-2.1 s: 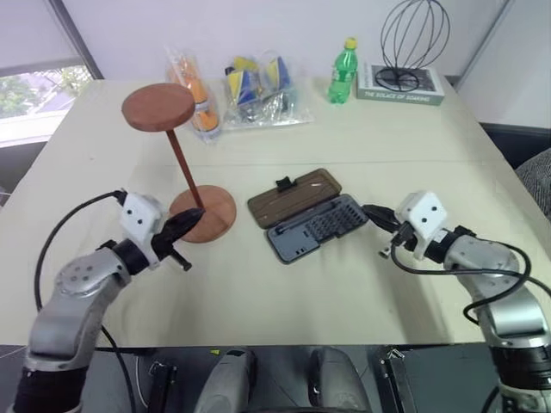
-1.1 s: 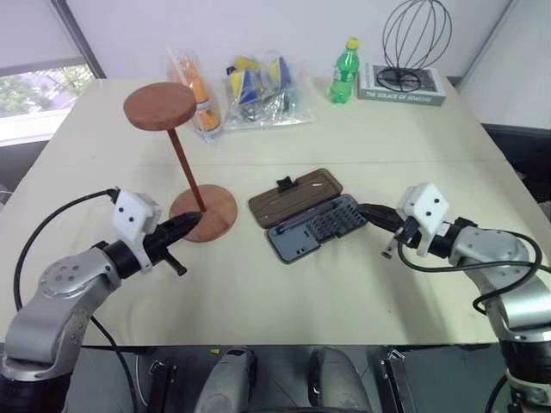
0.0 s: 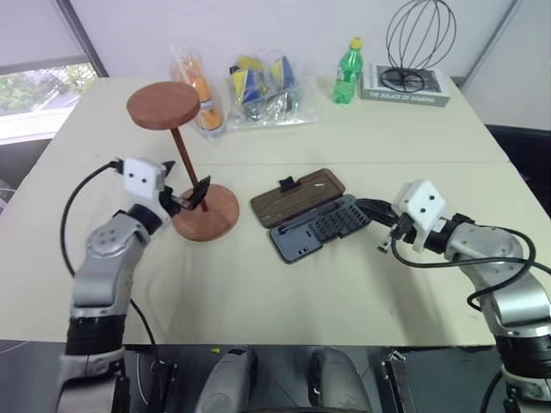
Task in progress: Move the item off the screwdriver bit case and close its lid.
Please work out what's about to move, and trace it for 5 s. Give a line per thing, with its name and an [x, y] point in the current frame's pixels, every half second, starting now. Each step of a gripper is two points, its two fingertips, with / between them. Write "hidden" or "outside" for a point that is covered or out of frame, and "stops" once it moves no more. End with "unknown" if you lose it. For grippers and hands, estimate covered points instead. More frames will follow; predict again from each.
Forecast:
wooden hat stand: [184, 161] [160, 150] [100, 123] [30, 154] [31, 157] stops
left gripper: [175, 161]/[210, 176] [164, 156]/[186, 165] [112, 136]/[125, 139] [34, 156]/[47, 156] [36, 166]/[51, 167] [37, 206]/[88, 194] [78, 212]/[131, 202] [180, 190]/[220, 199] [222, 192]/[250, 212] [217, 190]/[246, 209] [217, 190]/[246, 209]
right gripper: [354, 204]/[356, 200] [352, 207]/[354, 204] [346, 212]/[348, 207] [336, 214]/[337, 210] [337, 215]/[338, 211] [335, 215]/[337, 211] [334, 217]/[336, 213] [332, 213]/[334, 208] [330, 204]/[331, 200] [328, 196]/[332, 189] [323, 186]/[336, 165]

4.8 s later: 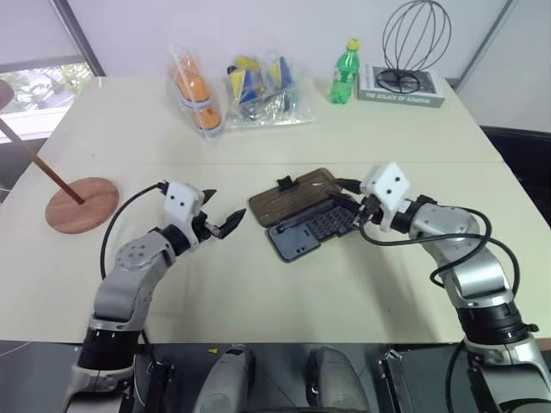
wooden hat stand: [34, 158] [29, 161] [27, 163] [24, 165] [23, 166] [24, 166] [27, 163] [36, 157] [25, 165] stops
screwdriver bit case: [307, 214] [304, 213] [302, 213] [301, 213] [300, 213] [302, 213] [309, 212] [313, 209] [304, 224] stops
left gripper: [217, 190]/[246, 209] [217, 190]/[245, 210] [212, 191]/[242, 209] [208, 192]/[240, 209] [204, 192]/[237, 208] [204, 190]/[237, 206] [207, 187]/[239, 204] [209, 186]/[241, 203] [228, 184]/[256, 205] stops
right gripper: [325, 192]/[333, 181] [319, 178]/[340, 140] [311, 181]/[328, 147] [303, 184]/[315, 155] [303, 184]/[316, 158] [312, 183]/[325, 164] [323, 186]/[325, 176] [333, 186]/[335, 181] [337, 214]/[339, 211] [340, 218]/[342, 213] [336, 213]/[337, 196]

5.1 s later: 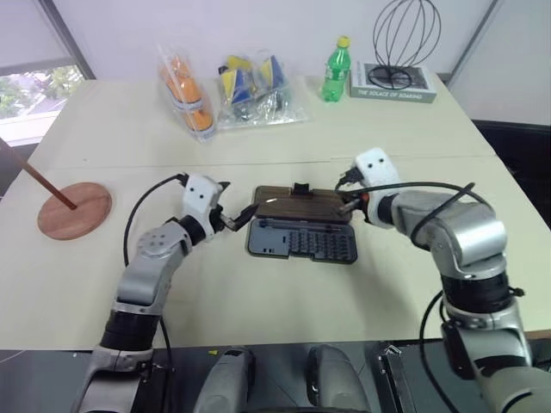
screwdriver bit case: [303, 225] [303, 225] [303, 225] [302, 225] [291, 217] [286, 227] [283, 234] stops
left gripper: [231, 182]/[258, 204] [232, 181]/[260, 202] [226, 178]/[256, 199] [221, 180]/[251, 200] [216, 177]/[247, 197] [216, 177]/[247, 197] [215, 176]/[246, 196] [223, 194]/[251, 218] [236, 223]/[260, 255] [246, 232]/[251, 243] [249, 239]/[251, 243]
right gripper: [336, 213]/[336, 193] [322, 179]/[343, 146] [323, 193]/[336, 165] [323, 197]/[328, 186] [324, 197]/[325, 192] [314, 197]/[316, 193] [305, 198]/[306, 195] [303, 201]/[305, 183] [298, 199]/[307, 163] stops

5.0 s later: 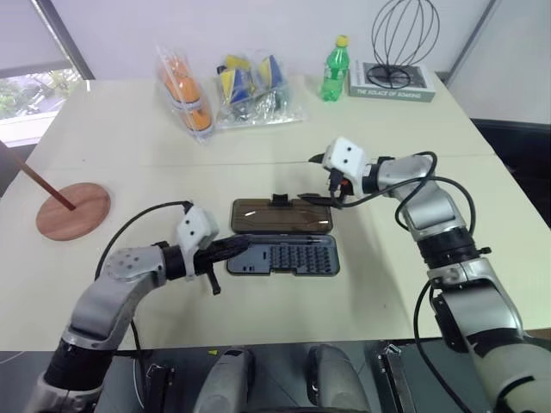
screwdriver bit case: [282, 237] [282, 237] [282, 237] [282, 237] [279, 232] [276, 226] [273, 225] [272, 226] [272, 226] [274, 228] [275, 229]
left gripper: [249, 239]/[251, 243] [253, 250]/[255, 253] [255, 254]/[257, 257] [254, 253]/[256, 256] [252, 249]/[254, 251] [247, 240]/[249, 243] [242, 200]/[244, 204] [236, 151]/[238, 154] [221, 194]/[223, 198] [228, 196]/[229, 200] [234, 198]/[236, 202]
right gripper: [297, 195]/[308, 160] [306, 205]/[314, 170] [307, 210]/[315, 178] [307, 207]/[310, 189] [311, 203]/[311, 197] [307, 193]/[307, 189] [304, 190]/[304, 186] [306, 193]/[306, 189] [306, 192]/[306, 188] [306, 199]/[306, 188] [307, 207]/[306, 188]

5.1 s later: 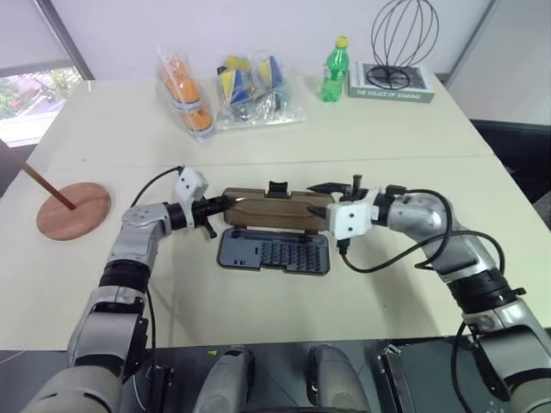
wooden hat stand: [23, 167] [24, 166] [27, 164] [35, 157] [29, 162] [25, 165] [23, 166] [23, 166] [25, 165] stops
screwdriver bit case: [275, 230] [276, 237] [277, 245] [281, 250] [277, 251] stops
left gripper: [235, 199]/[237, 202] [237, 201]/[238, 204] [237, 203]/[238, 207] [226, 206]/[226, 209] [261, 191]/[261, 194] [276, 213]/[276, 216] [284, 216]/[284, 219] [285, 222]/[285, 224] [286, 231]/[286, 234] [287, 244]/[285, 247] [287, 232]/[286, 236]
right gripper: [307, 208]/[307, 188] [339, 222]/[344, 184] [363, 228]/[375, 187] [321, 222]/[340, 190] [286, 274]/[288, 270] [260, 277]/[261, 273] [264, 271]/[266, 268] [265, 270]/[267, 266] stops

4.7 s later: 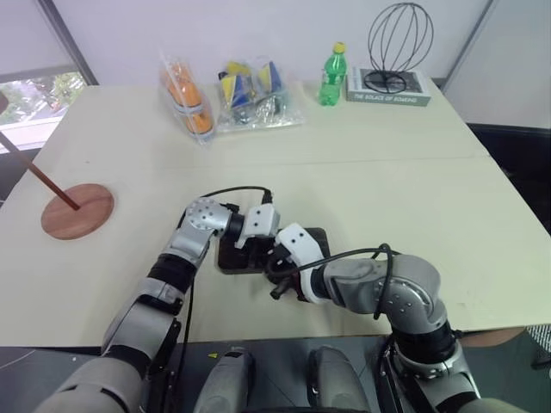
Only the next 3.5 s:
left gripper: [287, 244]/[285, 248] [287, 224]/[286, 227] [286, 215]/[286, 219] [287, 224]/[286, 227] [289, 226]/[287, 229] [285, 215]/[284, 218] [281, 204]/[281, 207] [272, 188]/[272, 191]
right gripper: [266, 268]/[268, 264] [266, 266]/[268, 263] [266, 265]/[268, 262] [266, 267]/[268, 263] [266, 271]/[268, 267] [268, 278]/[269, 274] [270, 285]/[271, 281] [276, 288]/[277, 285]

